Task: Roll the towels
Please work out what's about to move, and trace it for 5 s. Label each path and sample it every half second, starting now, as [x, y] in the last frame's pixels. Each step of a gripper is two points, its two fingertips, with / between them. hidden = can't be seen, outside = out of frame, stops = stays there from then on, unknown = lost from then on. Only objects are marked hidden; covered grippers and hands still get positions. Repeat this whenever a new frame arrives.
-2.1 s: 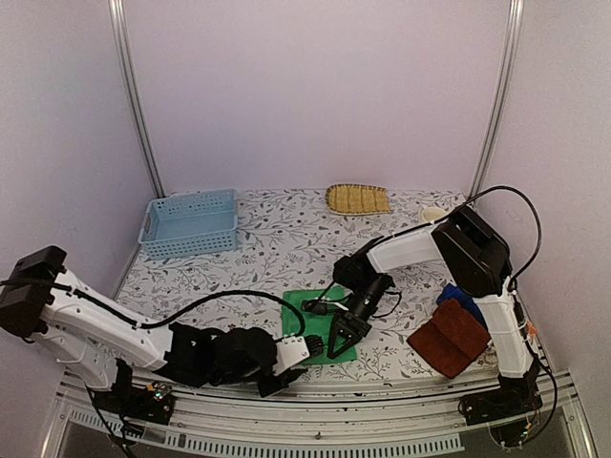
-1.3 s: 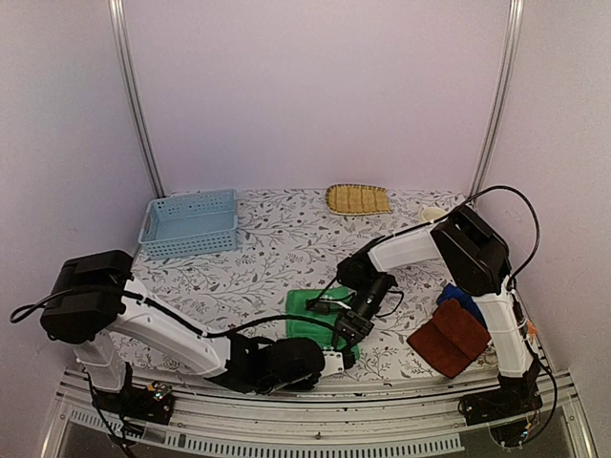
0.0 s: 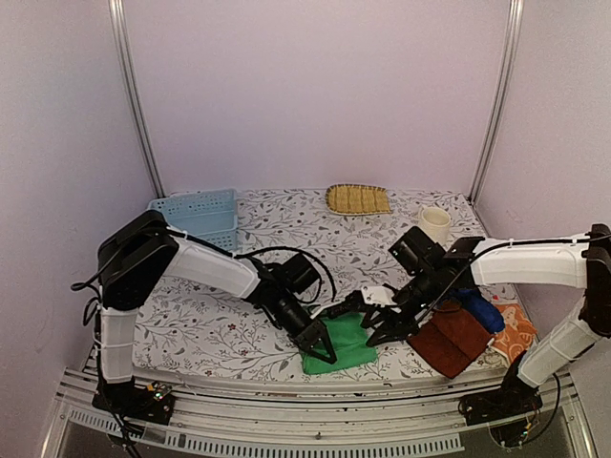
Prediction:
green towel: [337, 342] [331, 343] [331, 343] [328, 342] [324, 340] [324, 340] [324, 339] [325, 338] [326, 336] [322, 336] [312, 335]
robot's left gripper: [331, 362]/[332, 363] [329, 366]/[330, 366] [328, 365]/[329, 365] [321, 361]/[326, 362] [283, 330]/[292, 344] [321, 341]/[327, 368] [328, 355]/[329, 362] [331, 346]/[333, 352] [335, 344]/[337, 346] [330, 344]/[332, 346] [316, 337]/[323, 341]
robot's right gripper: [368, 344]/[363, 326] [353, 366]/[345, 344] [351, 375]/[343, 354] [340, 369]/[338, 363] [336, 360]/[334, 358] [336, 357]/[335, 356] [337, 357]/[336, 356] [369, 297]/[365, 284] [370, 354]/[365, 334] [350, 355]/[344, 334] [335, 347]/[332, 339]

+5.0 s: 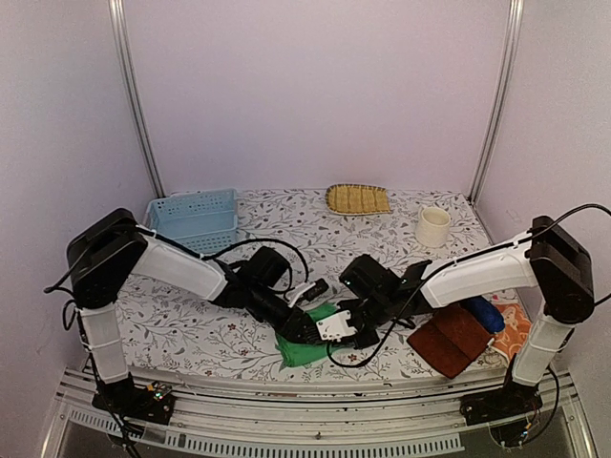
green towel: [311, 335] [305, 347] [299, 341] [299, 340] [306, 336] [321, 328] [326, 332] [327, 332] [321, 333] [313, 335] [312, 338]
robot's left gripper: [314, 335]/[321, 341] [271, 333]/[283, 350] [285, 350]/[298, 376] [292, 341]/[300, 363] [300, 344]/[304, 355] [313, 332]/[318, 339] [319, 333]/[324, 337] [321, 333]/[325, 336] [300, 327]/[309, 335] [281, 342]/[291, 360] [303, 334]/[311, 362]
robot's right gripper: [335, 348]/[331, 339] [324, 355]/[321, 348] [318, 354]/[317, 350] [318, 353]/[317, 350] [329, 350]/[325, 341] [374, 341]/[369, 326] [355, 337]/[349, 314] [345, 334]/[339, 311] [336, 338]/[331, 326] [327, 340]/[323, 331] [329, 342]/[325, 336]

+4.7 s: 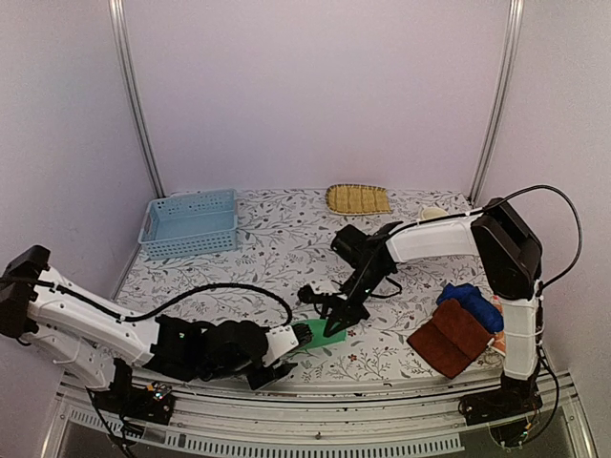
green towel: [311, 336] [312, 339] hidden hidden [320, 346] [312, 340] [276, 309] [242, 237] [218, 209] [201, 214] [207, 219]
robot's left gripper: [285, 343]/[295, 365] [306, 332]/[313, 360] [314, 329]/[319, 358] [318, 334]/[322, 356] [319, 337]/[324, 353] [316, 332]/[322, 345] [274, 303]/[283, 311] [236, 237]/[247, 241] [211, 184]/[221, 185] [196, 201]/[205, 202] [200, 211]/[209, 213]
robot's right gripper: [327, 338]/[324, 330] [329, 343]/[326, 337] [331, 347]/[328, 342] [332, 347]/[329, 343] [361, 326]/[354, 315] [384, 310]/[380, 300] [384, 304]/[380, 294] [384, 303]/[381, 293] [385, 303]/[382, 294] [385, 305]/[382, 295] [385, 308]/[383, 299]

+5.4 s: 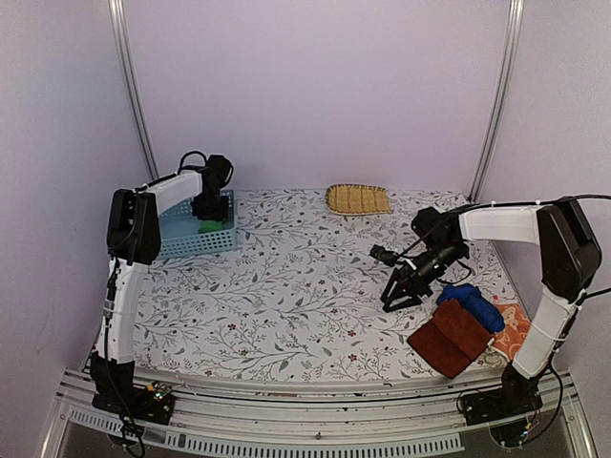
dark red towel: [450, 338] [450, 338] [450, 338] [450, 338] [450, 338] [450, 338] [450, 338] [450, 338] [448, 337] [408, 308] [362, 280]
robot's left gripper: [206, 218]/[215, 218] [217, 221]/[226, 219] [221, 221]/[229, 218] [219, 223]/[232, 219] [214, 222]/[232, 215] [208, 196]/[226, 191] [280, 228]/[310, 248] [265, 240]/[300, 256] [258, 247]/[293, 262] [253, 245]/[287, 257] [227, 243]/[259, 250]
robot's right gripper: [385, 309]/[383, 300] [385, 310]/[383, 301] [385, 310]/[383, 301] [385, 310]/[383, 301] [386, 310]/[383, 301] [394, 297]/[393, 286] [426, 313]/[433, 285] [421, 340]/[421, 316] [420, 346]/[419, 333] [395, 319]/[395, 318] [366, 195]/[366, 194]

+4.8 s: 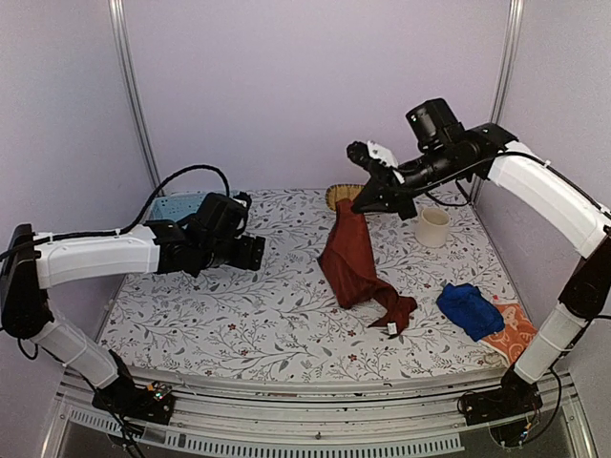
dark red towel: [359, 272] [368, 297] [370, 303] [370, 303] [370, 303] [370, 303] [370, 303] [370, 300] [370, 298] [370, 301] [327, 209]
robot's left gripper: [228, 241]/[262, 248] [246, 258]/[265, 265] [292, 295]/[299, 302] [298, 293]/[306, 301] [295, 292]/[305, 300] [312, 271]/[320, 272] [300, 237]/[314, 241] [282, 269]/[294, 276] [293, 292]/[304, 300] [309, 298]/[309, 298] [259, 195]/[260, 196]
robot's right gripper: [352, 211]/[352, 210] [421, 249]/[424, 241] [418, 263]/[420, 247] [427, 334]/[424, 314] [429, 320]/[428, 311] [421, 301]/[421, 300] [434, 333]/[434, 317] [426, 299]/[426, 297] [418, 251]/[418, 249] [416, 274]/[416, 273] [417, 186]/[418, 185]

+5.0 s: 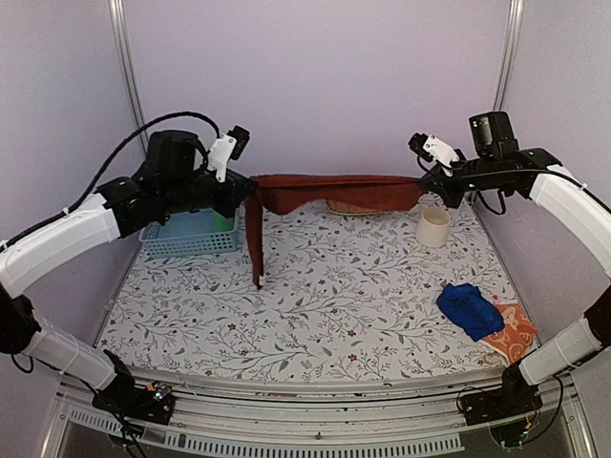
dark red towel: [323, 200] [311, 260] [320, 334] [320, 334] [322, 335] [322, 334] [323, 324] [326, 314] [333, 306] [340, 299] [342, 297]
robot's left gripper: [256, 189]/[257, 189] [272, 323]/[276, 326] [268, 314]/[272, 319] [267, 317]/[271, 321] [264, 318]/[269, 323] [263, 319]/[267, 323] [260, 319]/[264, 323] [251, 305]/[256, 309] [252, 311]/[259, 317] [265, 322]/[271, 327] [271, 323]/[275, 328]
robot's right gripper: [419, 186]/[419, 184] [424, 309]/[424, 303] [425, 317]/[425, 307] [418, 342]/[417, 330] [422, 339]/[422, 327] [417, 327]/[418, 318] [415, 332]/[415, 330] [414, 231]/[414, 230] [422, 250]/[422, 249] [421, 252]/[422, 251] [420, 254]/[420, 254]

